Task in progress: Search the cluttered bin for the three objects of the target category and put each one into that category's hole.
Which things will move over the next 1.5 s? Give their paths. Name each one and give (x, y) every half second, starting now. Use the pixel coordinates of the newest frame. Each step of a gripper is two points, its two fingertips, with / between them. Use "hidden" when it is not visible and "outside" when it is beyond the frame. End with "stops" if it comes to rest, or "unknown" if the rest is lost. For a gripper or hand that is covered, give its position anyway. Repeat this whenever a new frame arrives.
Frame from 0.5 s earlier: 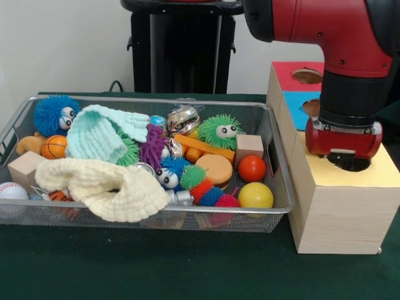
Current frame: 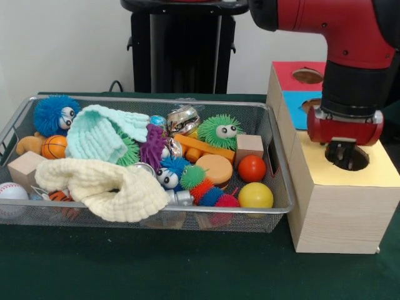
gripper: (332, 179)/(332, 179) (342, 116)/(342, 116) (313, 91)/(313, 91) (212, 136)/(212, 136)

